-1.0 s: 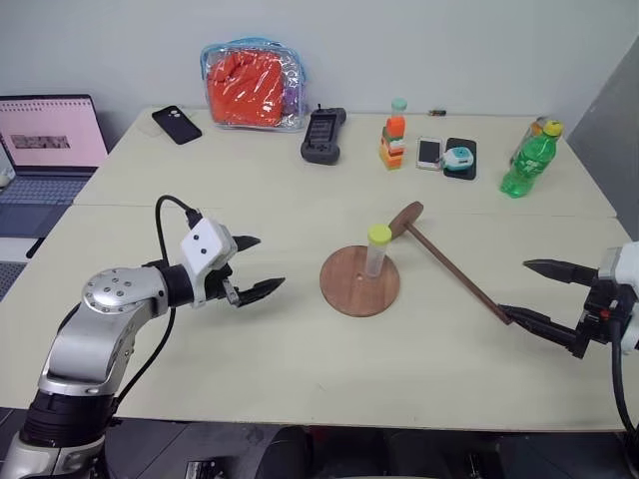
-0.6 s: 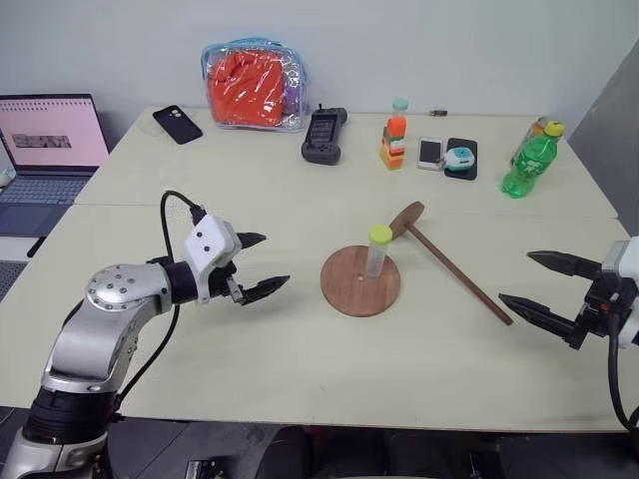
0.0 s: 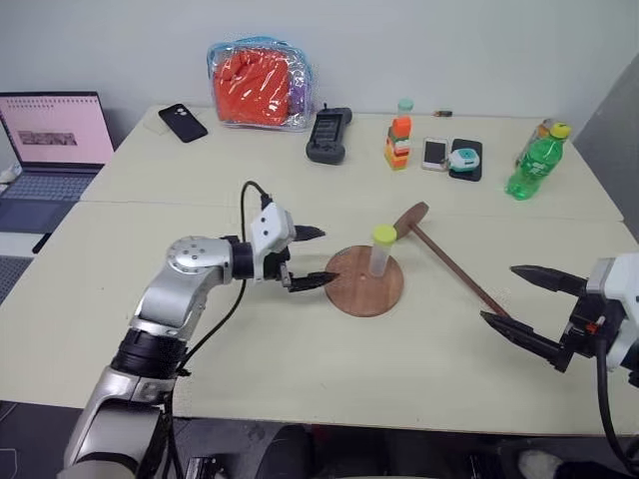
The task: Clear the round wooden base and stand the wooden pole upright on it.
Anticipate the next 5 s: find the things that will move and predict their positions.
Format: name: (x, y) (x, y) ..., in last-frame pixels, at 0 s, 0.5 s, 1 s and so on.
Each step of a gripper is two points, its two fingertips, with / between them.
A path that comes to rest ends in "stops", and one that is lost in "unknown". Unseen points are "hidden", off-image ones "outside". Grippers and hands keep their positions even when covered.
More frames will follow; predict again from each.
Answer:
clear tube with yellow cap: (381, 249) (384, 250) (384, 250) (304, 230) (180, 210) (169, 224) (169, 225) (165, 227) (158, 229) (155, 230) (153, 230)
left gripper: (340, 274)/(326, 234) (387, 271)/(377, 233) (397, 269)/(385, 249) (321, 237)/(306, 227) (199, 209)/(177, 209) (190, 228)/(162, 228) (200, 242)/(162, 241) (237, 262)/(202, 246) (292, 287)/(268, 251) (333, 306)/(319, 256) (353, 317)/(343, 263)
right gripper: (479, 312)/(509, 268) (467, 329)/(498, 286) (472, 331)/(504, 289) (450, 317)/(478, 270) (410, 307)/(425, 250) (397, 320)/(403, 258) (399, 323)/(406, 263) (403, 300)/(416, 250) (409, 264)/(432, 231) (411, 250)/(434, 227) (417, 250)/(432, 232)

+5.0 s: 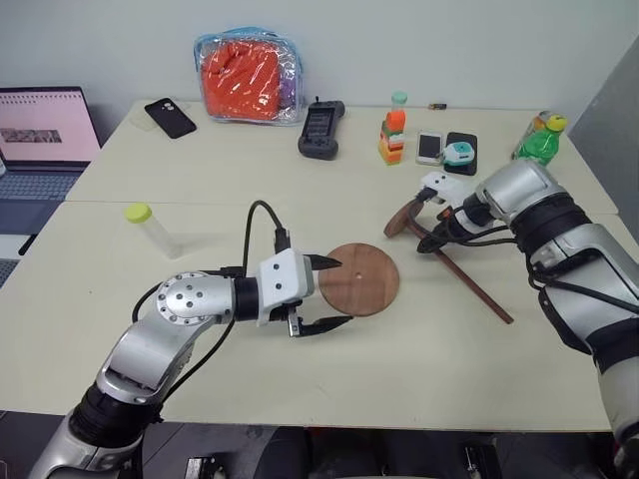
wooden pole with disc top: (439, 254) (436, 252) (401, 105) (381, 148) (372, 169) (365, 181) (363, 184) (362, 187) (361, 189) stops
left gripper: (353, 317)/(343, 263) (357, 323)/(346, 270) (299, 296)/(284, 251) (296, 310)/(284, 264) (296, 313)/(286, 267) (294, 314)/(285, 268) (294, 314)/(285, 268) (294, 313)/(285, 268) (296, 311)/(286, 267) (301, 308)/(289, 264) (306, 302)/(293, 259)
right gripper: (417, 250)/(432, 232) (420, 252)/(431, 237) (385, 123)/(393, 116) (358, 169)/(367, 161) (350, 188)/(358, 180) (344, 198)/(352, 190) (343, 202)/(351, 195) (342, 207)/(350, 199) (342, 216)/(351, 207) (345, 229)/(356, 218) (355, 260)/(371, 239)

